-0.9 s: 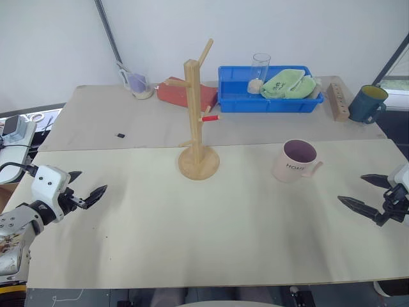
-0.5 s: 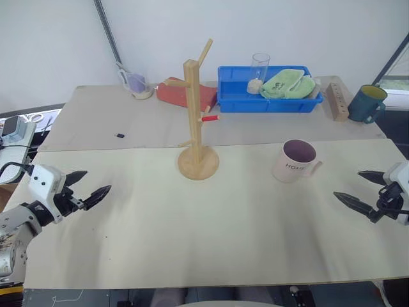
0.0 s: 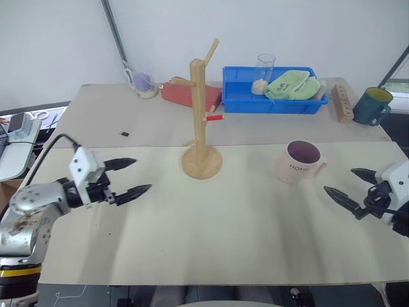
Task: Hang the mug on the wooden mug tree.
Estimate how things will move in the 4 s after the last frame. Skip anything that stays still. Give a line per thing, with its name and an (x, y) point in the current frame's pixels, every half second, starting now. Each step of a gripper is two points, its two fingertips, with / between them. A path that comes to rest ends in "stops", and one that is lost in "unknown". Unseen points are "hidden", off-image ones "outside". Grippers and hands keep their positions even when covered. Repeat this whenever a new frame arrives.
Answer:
pink HOME mug: (295, 161) (295, 161) (295, 161) (292, 161) (283, 162) (246, 143) (225, 138) (212, 139) (202, 142)
left gripper: (152, 185)/(137, 160) (185, 200)/(178, 168) (212, 212)/(210, 174) (209, 210)/(207, 173) (200, 200)/(194, 166) (181, 182)/(171, 151) (181, 161)/(166, 133) (181, 154)/(165, 128) (176, 155)/(159, 130)
right gripper: (323, 186)/(351, 169) (314, 177)/(339, 171) (306, 166)/(327, 168) (302, 165)/(314, 164) (298, 156)/(303, 153) (256, 115)/(257, 110) (230, 110)/(231, 105) (218, 112)/(220, 102) (228, 116)/(228, 89)

